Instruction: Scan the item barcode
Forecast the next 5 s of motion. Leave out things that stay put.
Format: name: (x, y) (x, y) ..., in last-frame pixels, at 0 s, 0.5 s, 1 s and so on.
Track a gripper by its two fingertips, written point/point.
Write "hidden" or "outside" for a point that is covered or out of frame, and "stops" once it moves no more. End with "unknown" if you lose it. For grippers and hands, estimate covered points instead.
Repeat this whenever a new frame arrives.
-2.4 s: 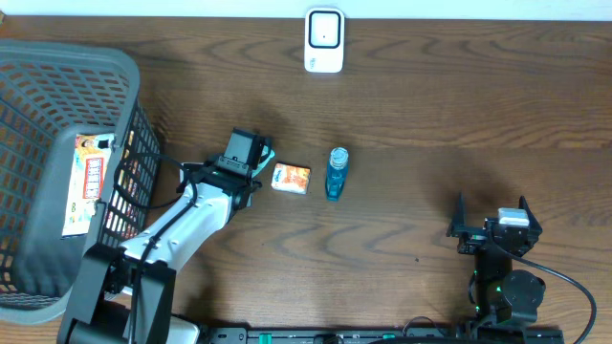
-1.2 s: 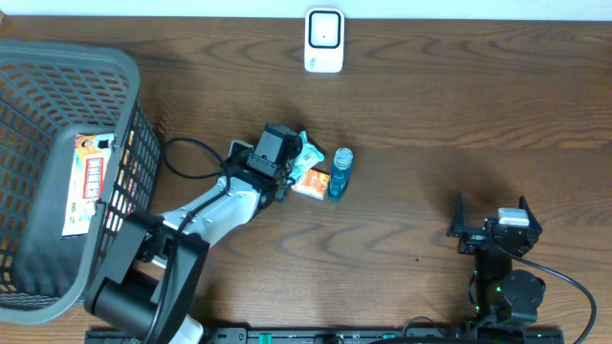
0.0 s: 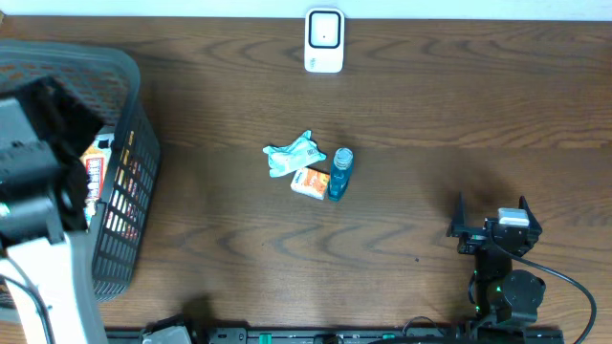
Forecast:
white and yellow snack bag: (89, 184) (89, 184) (89, 184) (89, 184) (87, 184) (86, 182) (77, 167) (63, 143) hidden hidden hidden
robot's left gripper: (15, 170)/(60, 121) (46, 191)/(90, 156) (86, 199)/(129, 175) (109, 186)/(110, 185) (64, 180)/(106, 155) (89, 206)/(129, 182) (102, 186)/(104, 185) (70, 155)/(71, 153) (45, 160)/(47, 159) (88, 215)/(92, 210) (79, 233)/(106, 192)

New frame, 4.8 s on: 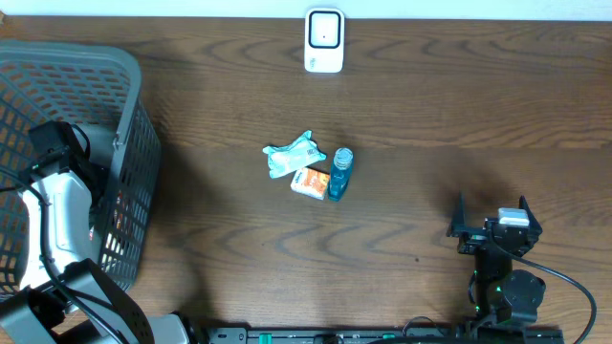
white and yellow snack bag: hidden (76, 210) hidden (29, 174) (19, 177) (188, 105) (376, 75) (420, 126) (405, 173) (410, 184) (414, 195)
robot's left gripper: (79, 232)/(107, 191) (74, 240)/(101, 199) (95, 240)/(107, 224) (68, 218)/(70, 216) (17, 165)/(18, 161) (184, 80)/(186, 81) (381, 104)/(383, 106) (420, 149)/(423, 150) (402, 190)/(405, 190) (388, 185)/(396, 185) (391, 190)/(406, 192)

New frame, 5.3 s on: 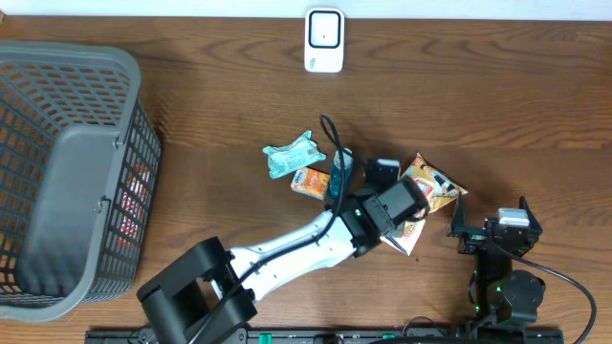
red candy bar: (133, 203) (133, 203) (133, 203) (133, 203) (133, 203) (133, 203) (132, 204) (119, 201) (103, 195) (100, 193) (98, 191)
robot's left gripper: (378, 207)/(391, 209) (348, 229)/(361, 231) (300, 203)/(319, 208) (160, 116)/(198, 102) (13, 191)/(48, 150) (90, 225)/(99, 175) (121, 229)/(114, 188) (128, 223)/(119, 182) (87, 209)/(100, 166) (53, 184)/(82, 144) (82, 204)/(122, 178)

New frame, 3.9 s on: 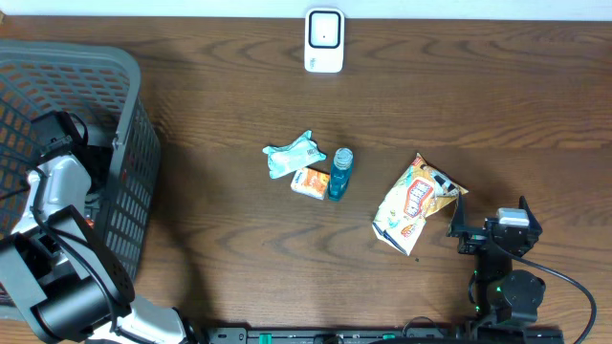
red candy bar: (103, 195) (101, 193) (98, 191) (96, 189) (96, 193) (96, 197) (96, 201) (93, 198) (94, 199) (113, 196) (154, 151)
robot's left gripper: (91, 209)/(97, 166) (58, 187)/(82, 145) (73, 204)/(112, 175) (90, 194)/(132, 177) (77, 182)/(123, 171) (88, 183)/(122, 169) (76, 213)/(100, 175) (74, 221)/(104, 184) (83, 221)/(111, 191) (97, 212)/(98, 211) (16, 152)/(17, 150)

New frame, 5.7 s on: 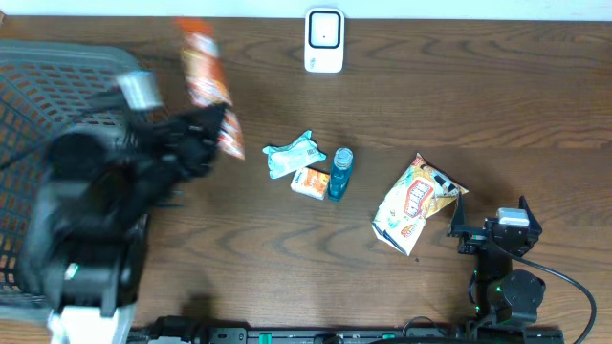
red candy bar: (210, 88) (246, 130) (283, 171) (291, 180) (287, 193) (284, 196) stops
robot's left gripper: (231, 113)/(232, 113) (282, 186)/(284, 186) (286, 190)/(288, 189) (288, 191)/(290, 190) (275, 204)/(280, 201) (254, 201)/(293, 184) (186, 59)/(246, 49) (122, 73)/(197, 77) (93, 115)/(179, 125) (62, 207)/(157, 228) (30, 326)/outside
robot's right gripper: (461, 193)/(517, 196) (461, 193)/(517, 196) (461, 193)/(517, 196) (461, 193)/(517, 196) (461, 193)/(517, 196) (461, 193)/(517, 196) (461, 193)/(517, 196) (461, 193)/(517, 196) (454, 193)/(507, 195) (418, 206)/(450, 197) (403, 222)/(419, 212)

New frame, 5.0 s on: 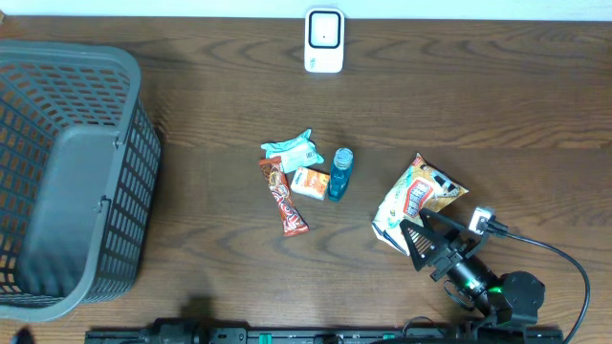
white and yellow snack bag: (417, 202) (417, 202) (417, 202) (417, 202) (417, 202) (418, 201) (420, 201) (424, 204) (421, 213) (401, 202) (391, 206)
robot's left gripper: (30, 326)/outside outside (41, 331)/outside (43, 320)/(155, 330) (45, 319)/(155, 329) (45, 317)/(155, 325) stops
robot's right gripper: (403, 222)/(419, 212) (398, 229)/(414, 216) (419, 211)/(424, 211) (417, 212)/(443, 224) (423, 219)/(448, 249) (416, 196)/(439, 227) (416, 200)/(432, 214) (423, 214)/(423, 214) (430, 222)/(430, 222) (398, 204)/(398, 204) (388, 212)/(388, 212)

